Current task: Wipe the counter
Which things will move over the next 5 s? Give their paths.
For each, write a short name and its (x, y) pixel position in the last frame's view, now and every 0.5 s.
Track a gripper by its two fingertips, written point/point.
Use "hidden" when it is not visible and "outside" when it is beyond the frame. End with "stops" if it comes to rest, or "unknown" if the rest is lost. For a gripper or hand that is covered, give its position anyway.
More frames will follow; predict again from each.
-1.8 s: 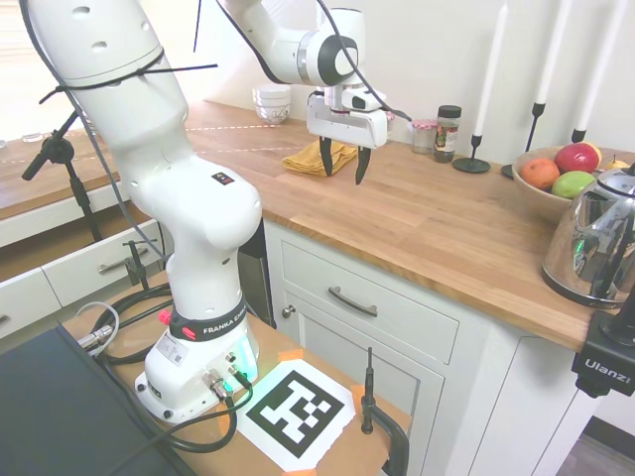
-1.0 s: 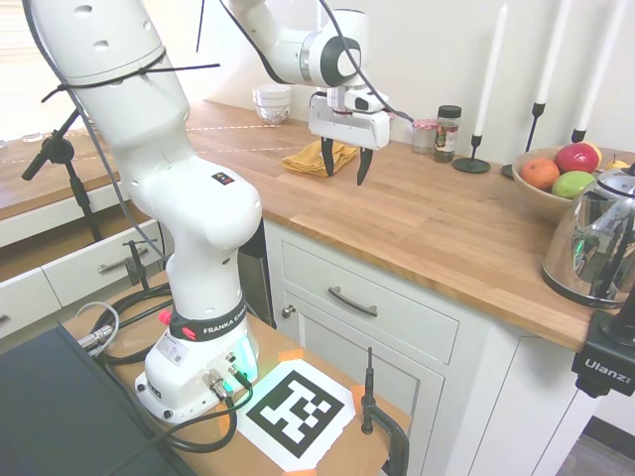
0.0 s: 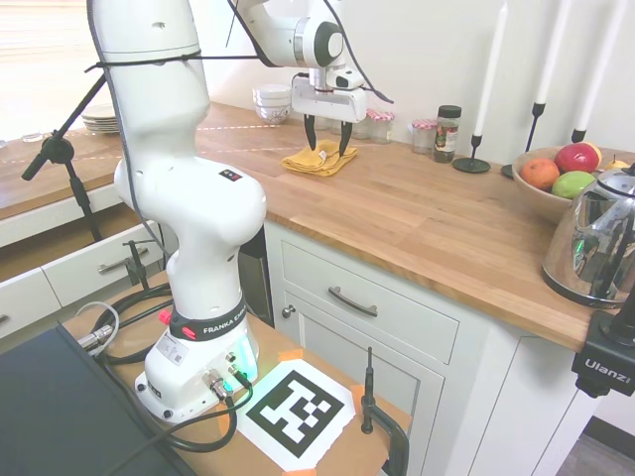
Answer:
yellow cloth: (320, 158) (320, 158) (320, 158) (320, 158) (320, 158) (320, 158) (322, 158) (324, 157) (328, 158) (345, 163) (385, 173)
gripper: (340, 151)/(315, 145) (333, 140)/(309, 136) (331, 149)/(307, 145) (326, 154)/(303, 150) (327, 160)/(304, 156) (326, 160)/(304, 156) (324, 160)/(307, 157) (320, 159)/(312, 158) (317, 159)/(316, 159) (334, 163)/(333, 163) (374, 174)/(374, 174)

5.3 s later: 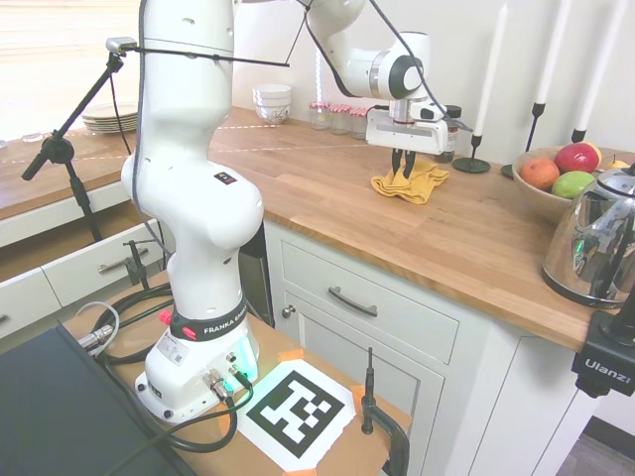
yellow cloth: (411, 180) (428, 186) (426, 186) (402, 180) (357, 171) (323, 164) (311, 159) (307, 158) stops
gripper: (400, 180)/(399, 180) (418, 186)/(418, 186) (422, 188)/(421, 187) (388, 182)/(387, 181) (340, 171)/(339, 171) (307, 164)/(307, 164) (299, 160)/(298, 160) (296, 159)/(295, 159) (296, 160)/(291, 159) (300, 160)/(288, 157) (303, 159)/(282, 154)

